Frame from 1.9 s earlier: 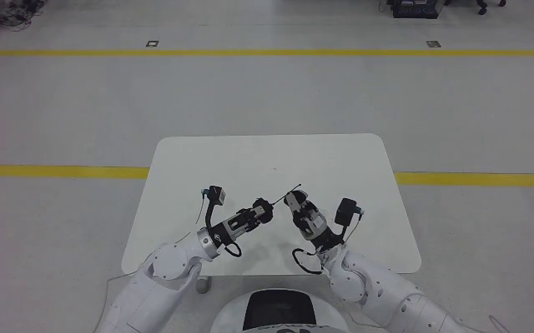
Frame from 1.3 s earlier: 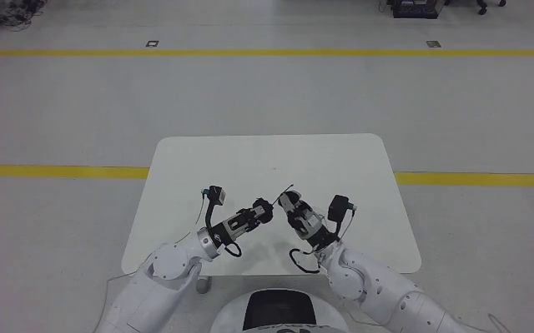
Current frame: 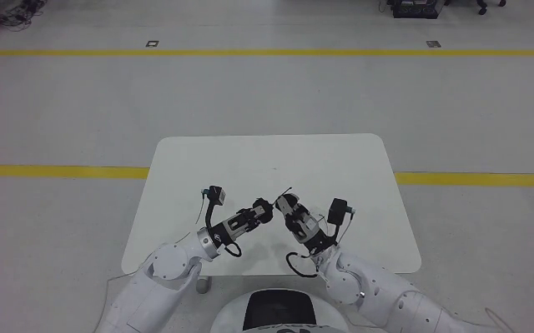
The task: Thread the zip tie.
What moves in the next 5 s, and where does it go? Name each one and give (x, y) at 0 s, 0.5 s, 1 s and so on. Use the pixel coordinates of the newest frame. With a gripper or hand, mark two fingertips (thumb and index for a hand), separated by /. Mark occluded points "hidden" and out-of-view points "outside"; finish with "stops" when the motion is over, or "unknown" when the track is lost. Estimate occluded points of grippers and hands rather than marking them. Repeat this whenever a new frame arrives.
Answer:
thin black zip tie: (281, 196) (283, 198) (283, 198) (279, 196) (275, 194) (271, 190) (268, 186) (271, 182) (274, 180) (277, 183) (279, 186)
black zip tie: (268, 206) (268, 206) (267, 205) (264, 204) (262, 203) (260, 200) (257, 196) (262, 194) (267, 194) (271, 197) (275, 200)
robot's left gripper: (270, 205)/(270, 205) (270, 205)/(270, 205) (270, 205)/(270, 205) (265, 202)/(265, 202) (263, 201)/(263, 201) (258, 195)/(257, 195) (259, 196)/(258, 195) (263, 194)/(262, 194) (269, 193)/(269, 193) (276, 200)/(276, 200) (277, 200)/(277, 200)
robot's right gripper: (279, 197)/(279, 196) (279, 198)/(281, 196) (280, 219)/(299, 196) (283, 215)/(296, 200) (281, 212)/(291, 202) (284, 199)/(289, 203) (313, 195)/(298, 213) (316, 195)/(296, 216) (317, 196)/(294, 220) (316, 192)/(288, 220) (322, 189)/(287, 218)

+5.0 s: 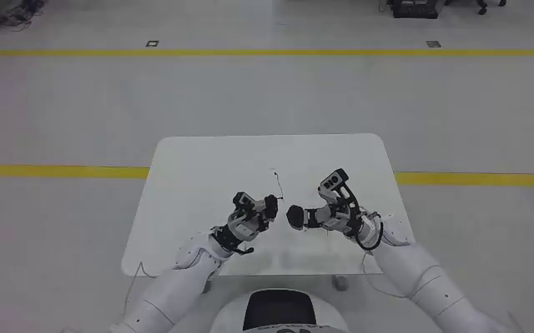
thin black zip tie: (279, 186) (280, 187) (280, 187) (280, 187) (280, 186) (282, 191) (283, 195) (284, 199) (285, 201) stops
robot's right gripper: (322, 189)/(287, 218) (297, 195)/(283, 208) (290, 196)/(281, 205) (286, 198)/(281, 204) (284, 201)/(283, 202) (284, 201)/(283, 201) (285, 202)/(285, 202) stops

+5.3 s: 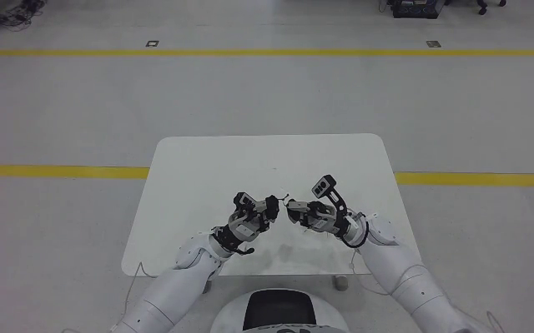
thin black zip tie: (285, 205) (285, 206) (285, 207) (285, 208) (285, 209) (285, 209) (285, 210) (284, 210) (282, 210) (276, 208) (270, 205)
robot's right gripper: (286, 206)/(286, 206) (285, 207)/(285, 207) (285, 207)/(284, 207) (284, 207)/(284, 208) (284, 208)/(283, 208) (283, 209)/(282, 209) (283, 208)/(283, 209) (282, 208)/(282, 209) (283, 209)/(283, 209) (296, 195)/(282, 218) (328, 190)/(312, 205)

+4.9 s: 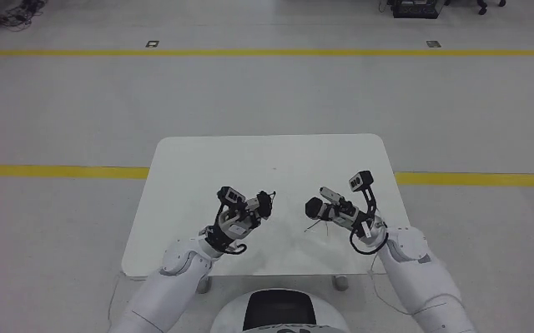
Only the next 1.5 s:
black zip tie: (269, 196) (262, 195) (255, 194) (255, 194)
robot's left gripper: (270, 198)/(270, 197) (264, 202)/(263, 202) (257, 197)/(257, 197) (257, 197)/(257, 197)
robot's right gripper: (323, 190)/(306, 207) (334, 192)/(317, 204) stops

